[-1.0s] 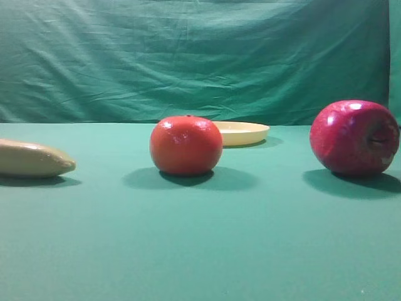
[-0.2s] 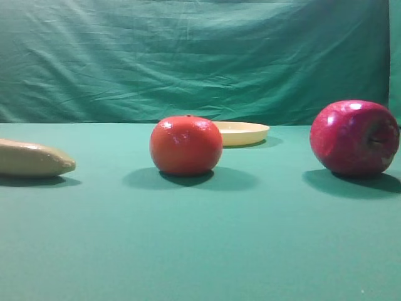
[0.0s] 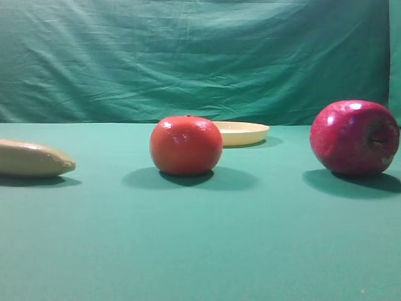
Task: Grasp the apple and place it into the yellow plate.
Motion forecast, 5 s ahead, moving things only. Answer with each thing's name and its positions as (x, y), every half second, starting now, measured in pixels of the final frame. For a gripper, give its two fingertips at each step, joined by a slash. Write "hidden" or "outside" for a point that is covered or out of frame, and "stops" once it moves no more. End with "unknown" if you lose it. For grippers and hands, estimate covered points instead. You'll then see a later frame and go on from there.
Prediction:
red apple: (355, 138) (355, 138) (355, 138) (355, 138) (355, 138) (355, 138) (355, 138) (355, 138) (355, 138) (359, 131) (318, 74)
black robot gripper: outside outside outside outside outside outside outside outside (321, 98)/(385, 102) (317, 136)/(387, 133) (280, 90)/(340, 89)

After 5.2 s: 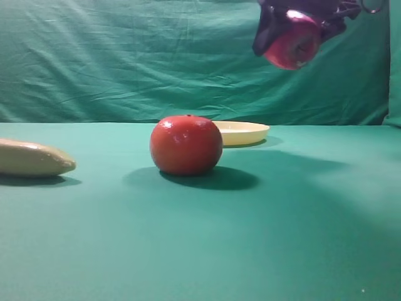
red apple: (291, 40) (234, 91) (224, 108) (219, 113) (216, 113) (218, 113) (226, 113) (233, 113) (233, 112) (237, 113) (240, 113)
black robot gripper: (258, 53)/(309, 54) (207, 99)/(250, 100) (202, 82)/(239, 83) (212, 11)/(231, 13) outside outside outside outside outside outside outside

